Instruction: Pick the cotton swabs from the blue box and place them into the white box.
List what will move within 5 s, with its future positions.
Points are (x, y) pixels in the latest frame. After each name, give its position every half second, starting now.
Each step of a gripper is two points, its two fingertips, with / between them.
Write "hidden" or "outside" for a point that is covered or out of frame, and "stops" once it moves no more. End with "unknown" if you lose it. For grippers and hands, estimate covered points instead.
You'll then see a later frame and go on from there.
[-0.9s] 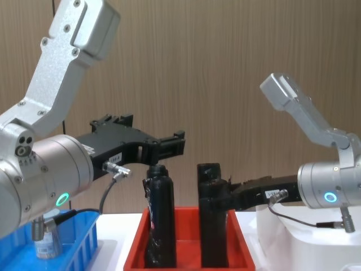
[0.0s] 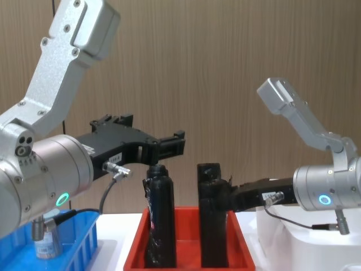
black wrapped cylinder: (214, 228) (216, 223) (217, 217) (220, 208) (230, 185) (240, 161) (269, 158) (297, 154) (326, 151) (318, 186) (309, 222)
right gripper: (204, 205)/(211, 193) (205, 198)/(213, 187) (207, 192)/(214, 180) (212, 182)/(218, 170) (226, 159)/(230, 148) (240, 136)/(243, 125) (268, 132)/(270, 121) (296, 128)/(297, 117) (324, 124)/(325, 113) (338, 144)/(322, 132) (351, 164)/(319, 150)

